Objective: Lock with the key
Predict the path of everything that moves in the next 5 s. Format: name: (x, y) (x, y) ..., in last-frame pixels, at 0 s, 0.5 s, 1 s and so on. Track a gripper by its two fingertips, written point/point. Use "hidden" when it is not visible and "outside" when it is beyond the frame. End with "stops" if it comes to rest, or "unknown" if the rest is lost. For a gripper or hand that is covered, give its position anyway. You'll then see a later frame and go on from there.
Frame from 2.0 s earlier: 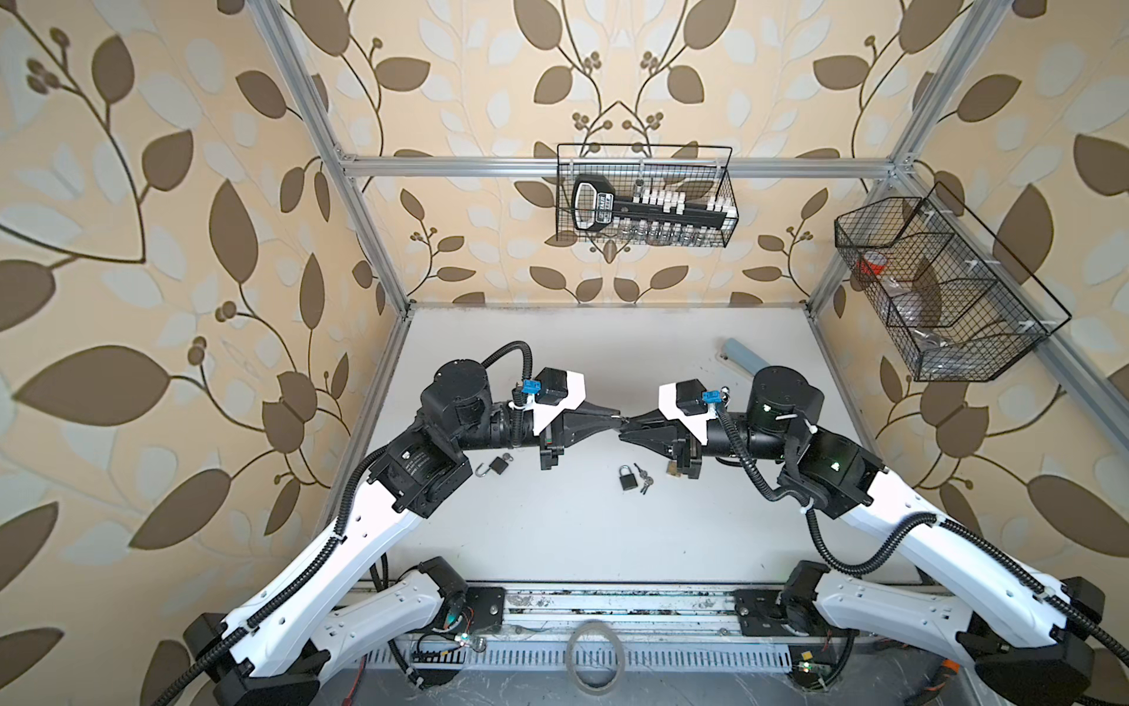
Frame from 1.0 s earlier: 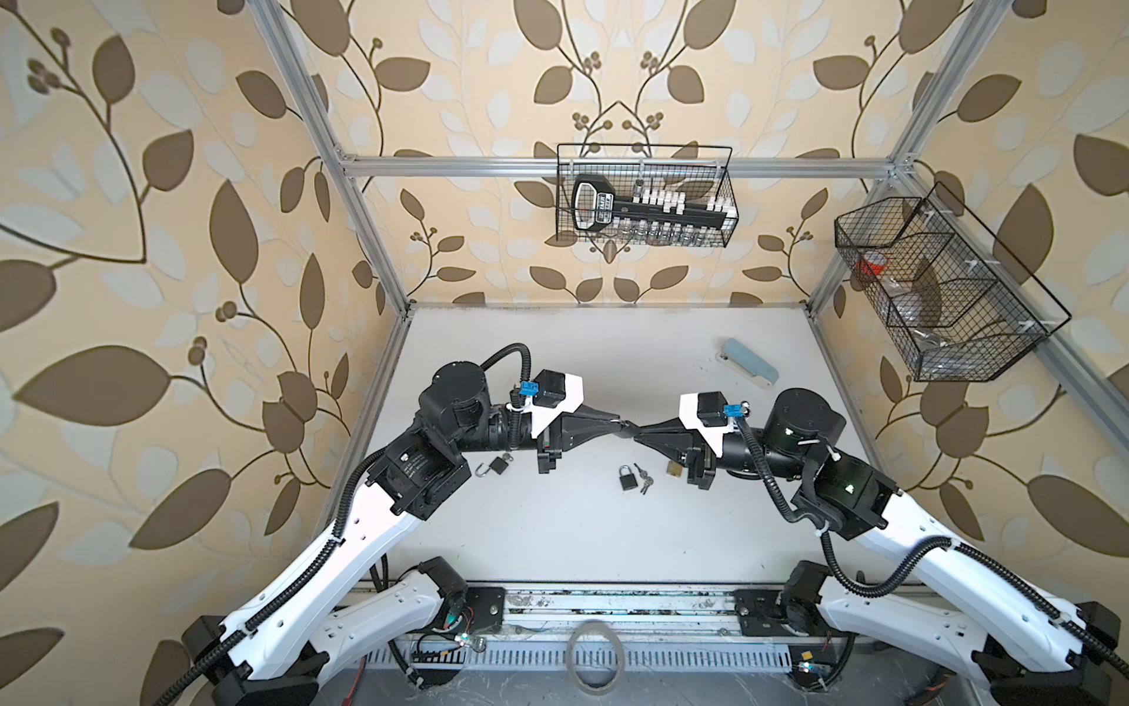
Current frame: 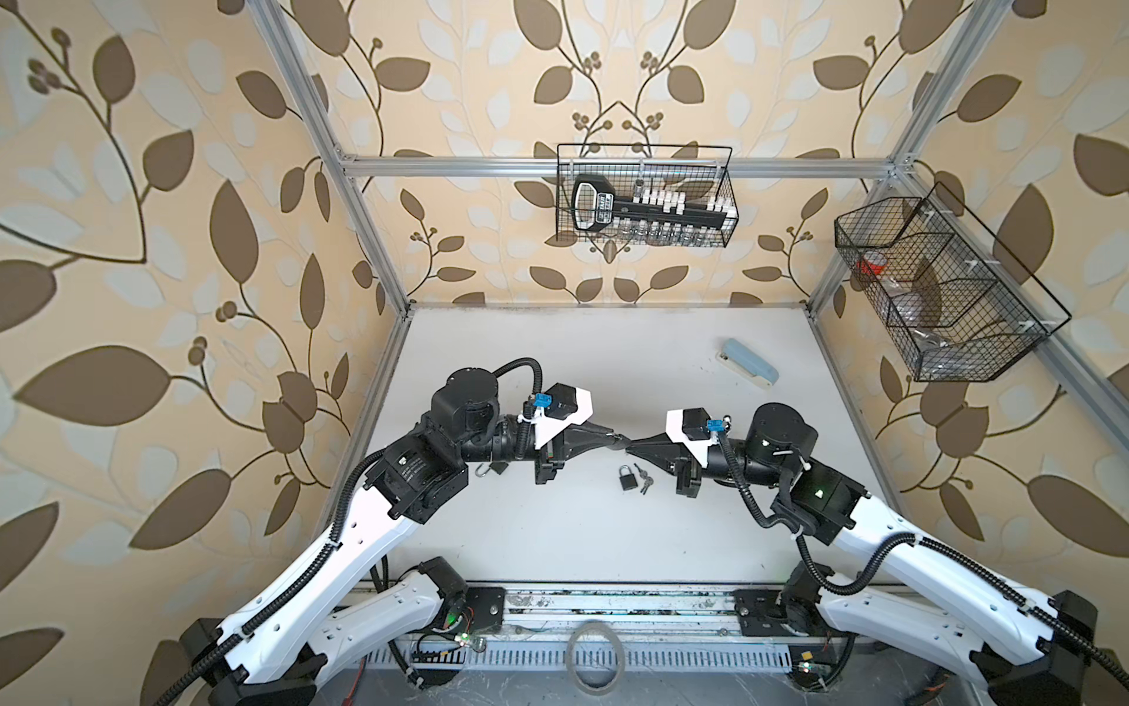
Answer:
black padlock: (616, 441) (586, 414) (556, 387) (538, 392) (538, 405) (540, 419) (563, 432) (566, 427) (567, 427) (568, 427) hidden
pair of silver keys: (626, 448) (619, 464) (612, 480) (603, 491) stops
robot's left gripper: (610, 434)/(611, 436) (590, 433)/(590, 436) (560, 378)/(561, 379) (533, 384)/(534, 384) (536, 396)/(538, 396) (538, 413)/(540, 413) (563, 426)/(565, 426) (568, 421)/(569, 421) (568, 419)/(569, 419) (554, 414)/(579, 415) (473, 408)/(506, 385)
robot's right gripper: (628, 446)/(628, 445) (629, 472)/(629, 471) (621, 476)/(622, 475) (606, 501)/(606, 500) (599, 490)/(600, 490) (598, 482)/(608, 483) (598, 451)/(619, 429) (565, 441)/(589, 415) (564, 435)/(577, 422) (571, 435)/(582, 427) (568, 500)/(580, 494)

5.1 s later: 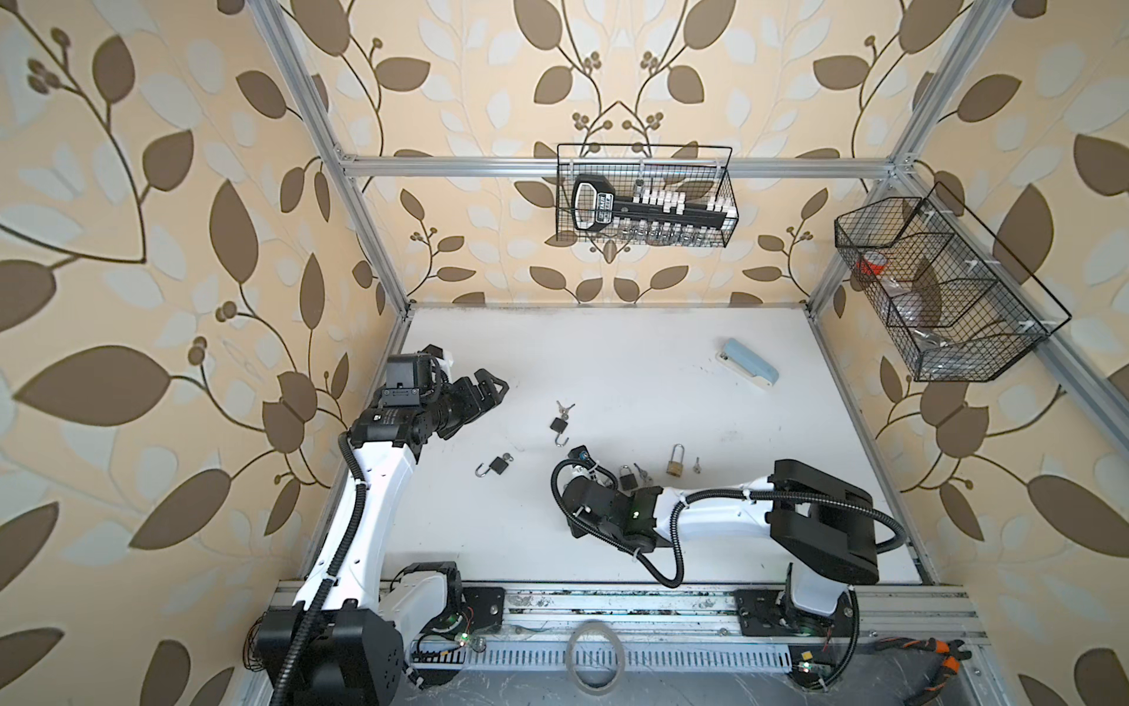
black padlock: (559, 429) (559, 429) (559, 429) (559, 429) (559, 429) (559, 429) (559, 429) (559, 429) (561, 429) (565, 426) (578, 402)
pair of silver keys: (564, 409) (564, 409) (564, 409) (564, 409) (564, 409) hidden hidden hidden hidden hidden (586, 381)
robot's left gripper: (472, 410)/(506, 386) (469, 411)/(504, 387) (470, 413)/(504, 389) (469, 422)/(504, 398) (514, 431)/(545, 422) (541, 423)/(570, 426) (545, 422)/(571, 428) (546, 423)/(568, 430) (554, 422)/(567, 427) (558, 419)/(570, 422) (579, 387)/(589, 395)
robot's right gripper: (568, 501)/(580, 496) (571, 490)/(583, 487) (571, 489)/(585, 486) (565, 481)/(583, 474) (633, 432)/(647, 430) (665, 424)/(678, 423) (669, 433)/(681, 431) (667, 435)/(680, 433) (667, 439)/(679, 437) (667, 433)/(682, 428) (639, 421)/(656, 387)

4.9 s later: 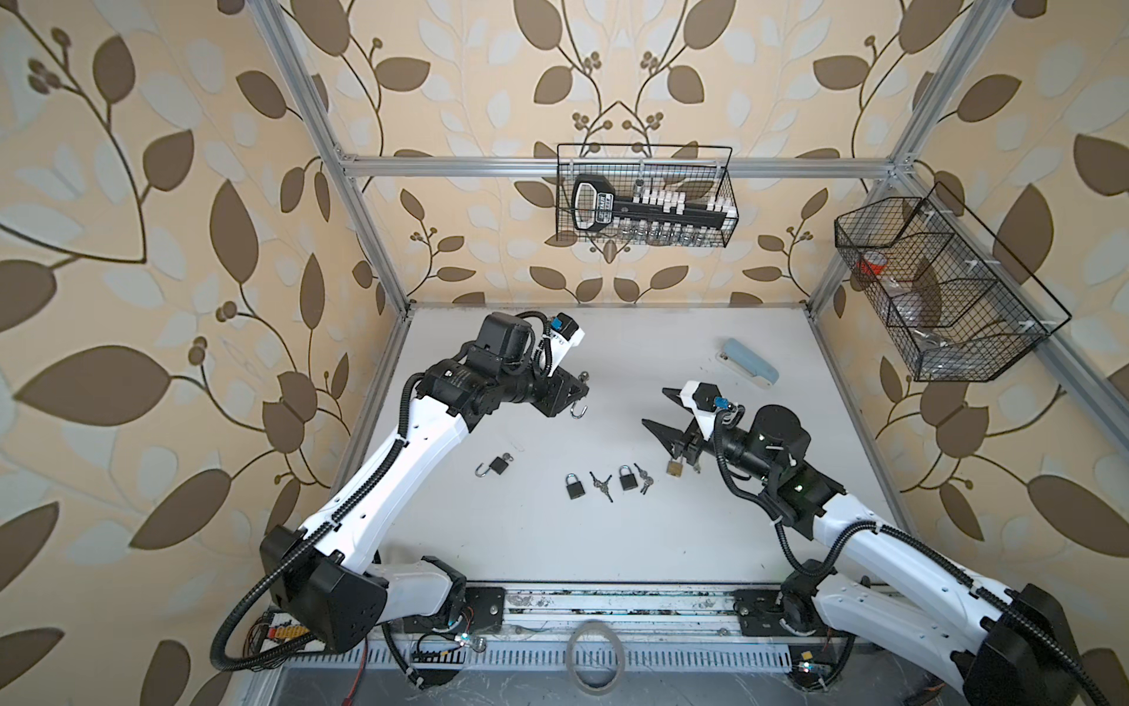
black padlock: (577, 399) (588, 423) (595, 438) (597, 442) (600, 447) (600, 450) (616, 429) (623, 404) (629, 399) stops
pair of silver keys: (584, 378) (601, 404) (611, 421) (612, 425) hidden hidden hidden hidden hidden hidden hidden
robot's left gripper: (575, 383)/(586, 391) (599, 412)/(604, 424) (604, 424)/(607, 436) (607, 429)/(610, 441) (612, 436)/(613, 447) (612, 439)/(613, 451) (597, 394)/(613, 436) (583, 378)/(607, 404) (591, 381)/(610, 403) (602, 388)/(618, 408) (599, 376)/(615, 394)
robot's right gripper: (644, 420)/(662, 392) (622, 415)/(623, 371) (610, 447)/(601, 413) (605, 442)/(598, 421) (603, 449)/(596, 432) (603, 449)/(600, 440) (618, 435)/(617, 426) (628, 403)/(630, 396) (635, 404)/(636, 396) stops

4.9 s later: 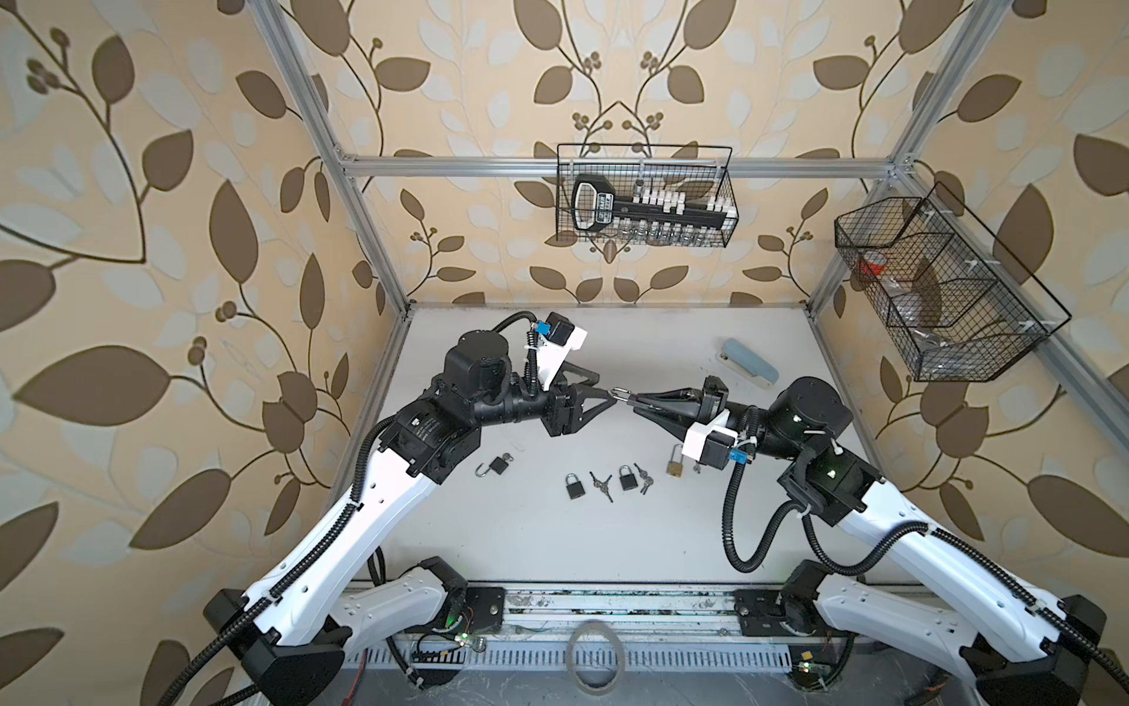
black padlock: (633, 399) (644, 369) (647, 371) (644, 387) (641, 392) (639, 397) (637, 395) (634, 396) (628, 401) (633, 407) (635, 408)
pair of silver keys: hidden (676, 379) (676, 390) (674, 402) (670, 407) (667, 413) (664, 411) (660, 413) (654, 419) stops
robot's left gripper: (599, 378)/(615, 397) (583, 379)/(601, 404) (586, 373)/(602, 396) (610, 381)/(616, 400) (614, 391)/(617, 400) (616, 392)/(618, 403) (616, 396)/(617, 397) (617, 396)/(618, 398) (619, 394)/(622, 406) stops
robot's right gripper: (636, 407)/(638, 399) (652, 364)/(656, 356) (656, 368)/(656, 362) (653, 390)/(651, 384) (651, 396)/(649, 389) (647, 394)/(646, 388) (642, 393)/(642, 387) (636, 394)/(635, 388) (634, 398)/(633, 391) (636, 405)/(635, 398) (643, 406)/(642, 399)

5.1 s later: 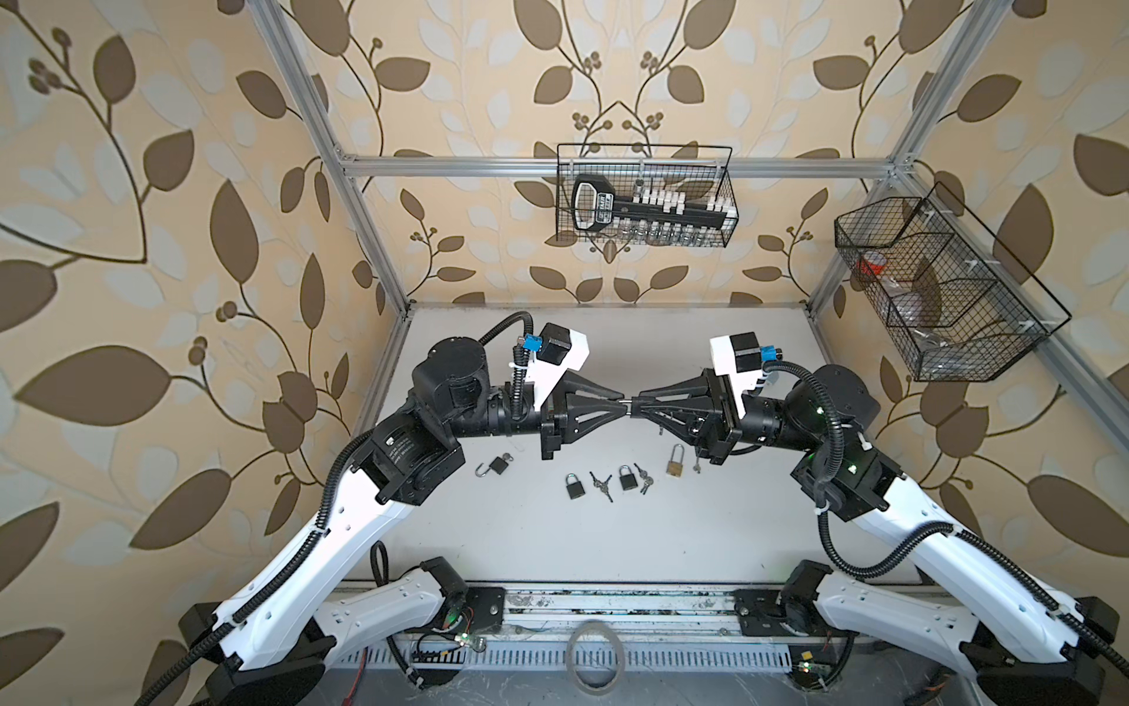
black padlock: (635, 408) (633, 411) (632, 415) (632, 416) (632, 418) (617, 422) (598, 419) (562, 428) (535, 437) (534, 447) (536, 456)
pair of silver keys: (661, 424) (658, 422) (656, 420) (656, 425) (658, 424) (674, 414) (669, 401) (647, 378) (639, 397) (650, 404) (662, 410)
robot's left gripper: (624, 400)/(626, 410) (626, 405)/(626, 408) (622, 414)/(623, 416) (623, 415)/(623, 417) (623, 416)/(623, 419) (608, 422)/(609, 424) (588, 419)/(589, 421) (560, 429)/(562, 430) (531, 435)/(533, 435) (538, 424)/(539, 425) (533, 450)/(534, 451)
robot's right gripper: (640, 405)/(640, 398) (639, 409)/(640, 389) (664, 430)/(668, 403) (656, 424)/(658, 404) (658, 416)/(658, 414) (685, 410)/(686, 409) (677, 390)/(678, 389) (653, 372)/(653, 371) (641, 393)/(641, 393) (670, 389)/(671, 389) (671, 400)/(671, 400)

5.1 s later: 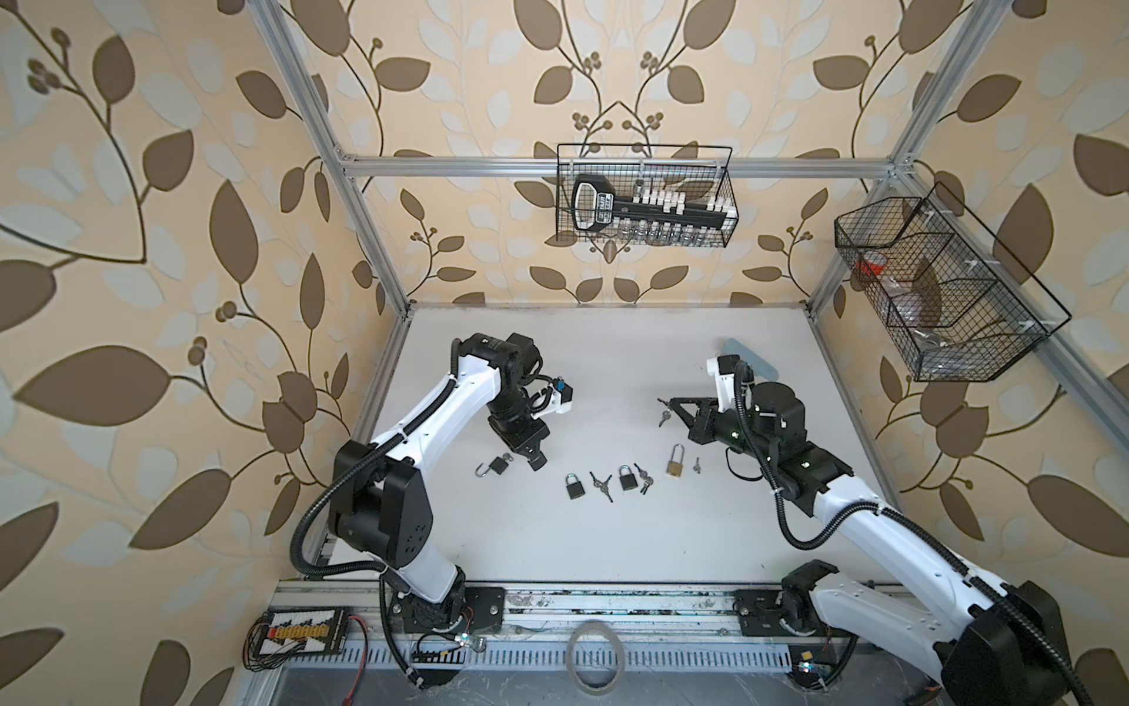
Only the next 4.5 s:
black padlock: (536, 459) (539, 484) (533, 496) stops
pair of silver keys: (665, 411) (678, 407) (681, 413) (679, 424) (614, 482) hidden hidden hidden hidden hidden
robot's left gripper: (535, 457)/(536, 458) (539, 485)/(540, 486) (533, 495)/(534, 495) (526, 487)/(538, 500) (505, 399)/(543, 421) (455, 400)/(501, 394) (451, 398)/(498, 391) (451, 398)/(498, 391) (451, 398)/(497, 390) (445, 405)/(490, 390)
robot's right gripper: (672, 402)/(673, 402) (684, 403)/(685, 402) (687, 408)/(687, 408) (685, 416)/(686, 416) (623, 472)/(623, 472) (570, 511)/(571, 510) (557, 504)/(557, 503) (558, 503)/(559, 502) (554, 495)/(554, 495) (551, 488)/(558, 484)

